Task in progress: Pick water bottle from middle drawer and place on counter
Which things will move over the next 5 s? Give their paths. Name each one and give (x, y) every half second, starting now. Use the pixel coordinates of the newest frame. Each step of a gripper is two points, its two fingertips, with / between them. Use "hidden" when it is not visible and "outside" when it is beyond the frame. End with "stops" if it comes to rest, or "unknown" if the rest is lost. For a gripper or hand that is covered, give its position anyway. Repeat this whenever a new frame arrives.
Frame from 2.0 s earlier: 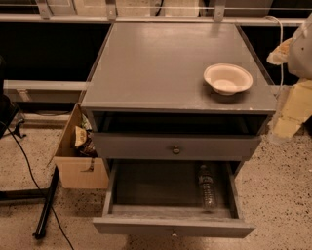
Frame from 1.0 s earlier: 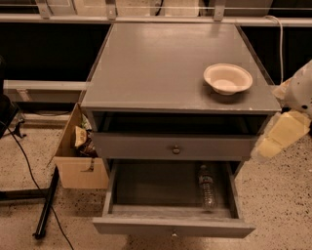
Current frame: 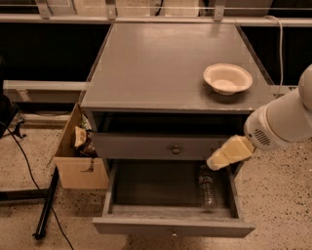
robot gripper: (210, 165)/(252, 121) (210, 167)/(250, 126) (208, 168)/(244, 136) (205, 168)/(238, 144) (204, 170)/(236, 149) (205, 173)/(237, 154) (208, 179)/(239, 161) (209, 188)/(240, 174) (206, 191)/(238, 181) (201, 192)/(234, 184) (197, 194)/(230, 185)

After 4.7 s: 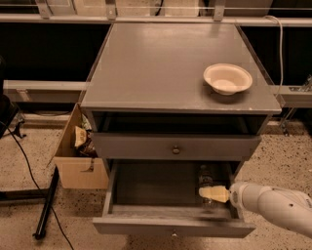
robot gripper: (200, 192)/(233, 185) (195, 194)/(229, 186) (191, 194)/(224, 186) (186, 194)/(220, 185) (184, 195)/(218, 186) (185, 194)/(218, 186) (184, 195)/(217, 186) (182, 195)/(216, 186) (181, 196)/(214, 187) (181, 195)/(214, 186) (184, 194)/(212, 186)

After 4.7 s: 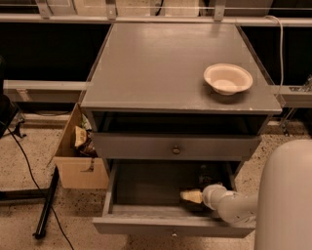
clear plastic water bottle: (207, 188) (204, 188) (201, 188) (199, 187) (199, 187) (200, 187) (199, 189) (197, 191) (196, 191) (189, 191) (185, 193)
robot gripper: (181, 195)/(214, 186) (186, 193)/(211, 186) (190, 192)/(207, 186) (193, 190)/(205, 186) (194, 190)/(205, 186) (194, 190)/(205, 186) (194, 193)/(205, 187) (192, 196)/(203, 189) (191, 196)/(202, 190) (184, 196)/(195, 188) (181, 198)/(191, 188)

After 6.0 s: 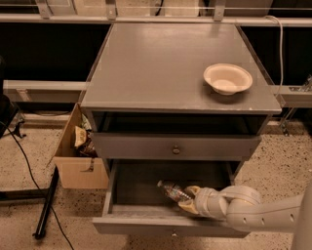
clear plastic water bottle: (180, 196) (176, 194) (173, 192) (172, 185) (174, 176) (173, 175) (170, 171) (165, 168) (161, 158) (158, 144) (154, 136)
robot gripper: (179, 204)/(186, 189) (176, 202)/(182, 187) (174, 200)/(177, 184) (174, 194)/(177, 177) (176, 186)/(180, 168) (175, 184)/(178, 167) (172, 181)/(175, 164) (168, 177)/(171, 160) (164, 168)/(168, 150) (161, 155)/(166, 137) (157, 147)/(162, 129)

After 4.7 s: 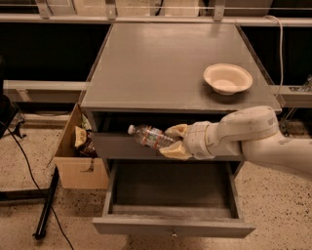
clear plastic water bottle: (157, 140) (153, 134) (148, 129) (145, 121) (144, 107) (145, 89) (144, 73) (140, 70) (139, 74) stops
robot gripper: (160, 150)/(165, 132) (156, 146)/(161, 127) (152, 141)/(156, 121) (149, 133)/(153, 112) (148, 118)/(152, 96) (150, 100)/(154, 79) (149, 83)/(152, 63) (144, 79)/(148, 60) (142, 82)/(145, 64) stops

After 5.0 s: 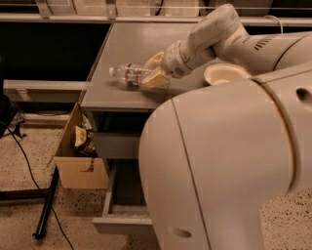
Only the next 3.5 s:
clear plastic water bottle: (139, 77) (141, 76) (146, 75) (152, 74) (158, 73) (158, 73) (158, 72) (157, 75)
robot gripper: (142, 83)/(145, 65) (144, 81)/(147, 65) (148, 81)/(152, 65) (154, 81)/(159, 65) (160, 81)/(165, 65) (160, 81)/(165, 65) (160, 81)/(165, 65) (158, 83)/(164, 65)

